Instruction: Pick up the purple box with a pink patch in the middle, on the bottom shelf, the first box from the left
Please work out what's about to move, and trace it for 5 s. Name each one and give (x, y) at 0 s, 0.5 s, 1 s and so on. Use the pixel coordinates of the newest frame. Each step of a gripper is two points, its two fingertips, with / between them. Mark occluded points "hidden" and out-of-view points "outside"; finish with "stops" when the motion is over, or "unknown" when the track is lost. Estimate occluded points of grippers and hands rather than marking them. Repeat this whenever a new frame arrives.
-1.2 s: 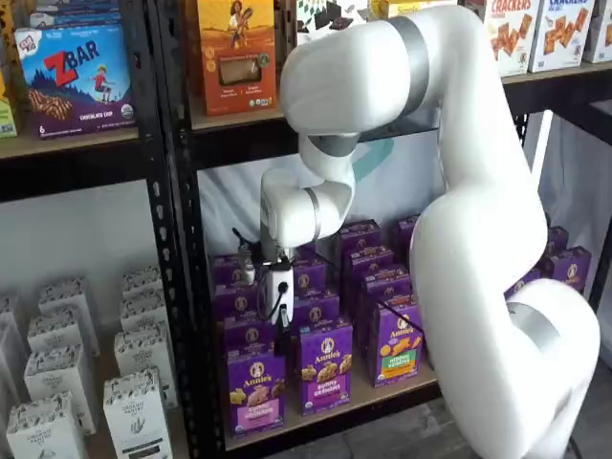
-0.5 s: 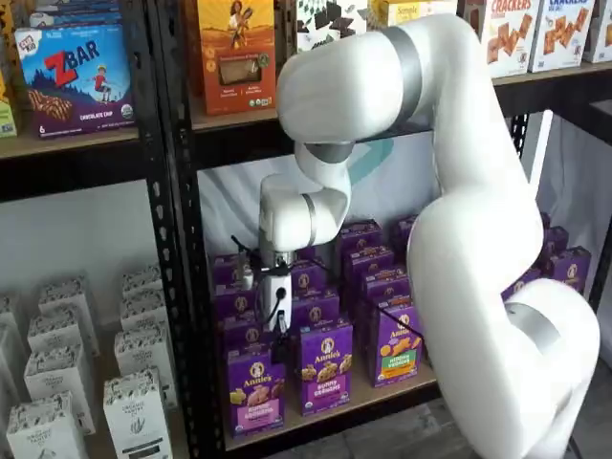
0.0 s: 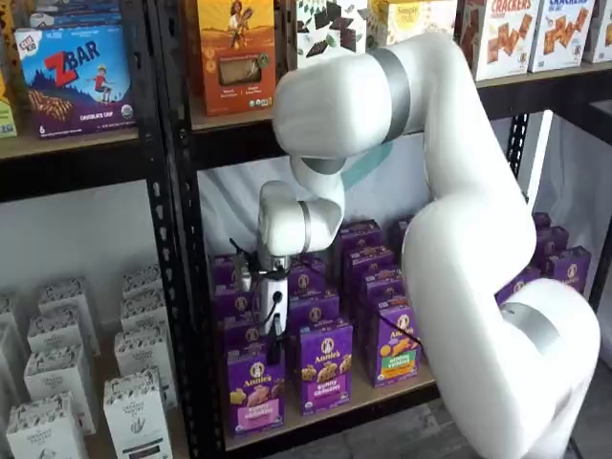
robot gripper: (273, 364)/(267, 344) (270, 367)/(263, 348) (272, 373)/(265, 353) (272, 377)/(265, 358) (271, 382)/(264, 362) (269, 385)/(263, 366) (268, 387)/(262, 368) (268, 387)/(262, 370) stops

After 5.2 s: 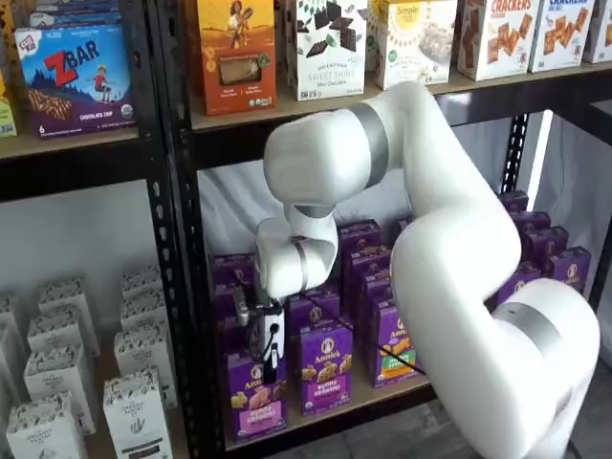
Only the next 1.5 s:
purple box with pink patch: (257, 397) (263, 395) (268, 394) (272, 393)
robot gripper: (269, 383)/(265, 373) (275, 380)/(270, 370) (280, 377)/(276, 366) (284, 375)/(279, 364)

